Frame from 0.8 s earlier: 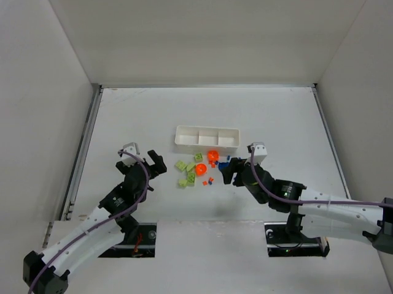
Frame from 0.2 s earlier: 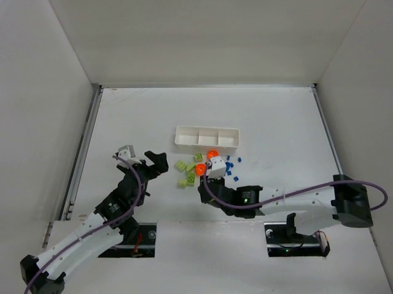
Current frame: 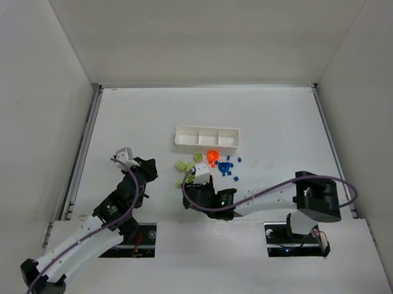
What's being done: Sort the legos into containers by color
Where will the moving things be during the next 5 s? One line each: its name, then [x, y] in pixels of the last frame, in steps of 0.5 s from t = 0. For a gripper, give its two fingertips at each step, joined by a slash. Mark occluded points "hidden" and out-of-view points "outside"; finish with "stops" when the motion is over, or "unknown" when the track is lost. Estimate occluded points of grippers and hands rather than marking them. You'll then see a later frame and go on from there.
small lime green square brick: [182, 183] hidden hidden hidden hidden [222, 142] [222, 142] [222, 142] [222, 142] [222, 142] hidden
robot's left gripper: [150, 160]/[153, 159] [145, 166]/[151, 164] [141, 166]/[149, 163] [153, 167]/[162, 165] [175, 175]/[188, 177] [184, 172]/[196, 174] [187, 169]/[197, 170] [184, 171]/[195, 171] [186, 173]/[193, 174] [202, 158]/[210, 159] [228, 138]/[234, 138]
robot's right gripper: [185, 195]/[199, 190] [176, 188]/[191, 185] [179, 180]/[186, 180] [197, 156]/[205, 156] [227, 135]/[234, 136] [224, 128]/[239, 131] [230, 139]/[245, 140] [232, 144]/[247, 145] [235, 146]/[250, 147] [249, 144]/[261, 148] [254, 144]/[265, 148]

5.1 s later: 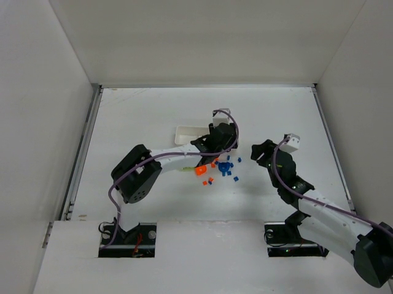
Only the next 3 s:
tiny blue square lego: [236, 179] hidden hidden [270, 221] [274, 216] stops
robot's left gripper: [224, 138]/[235, 138] [202, 162]/[210, 163] [196, 179]/[204, 181] [191, 179]/[200, 180] [188, 176]/[197, 177] [192, 180]/[201, 182] [223, 197]/[231, 202]
robot's right gripper: [253, 145]/[263, 149] [236, 167]/[243, 167] [231, 173]/[239, 173] [234, 176]/[237, 175] [235, 170]/[237, 170] [243, 168]/[251, 169] [252, 151]/[264, 155]

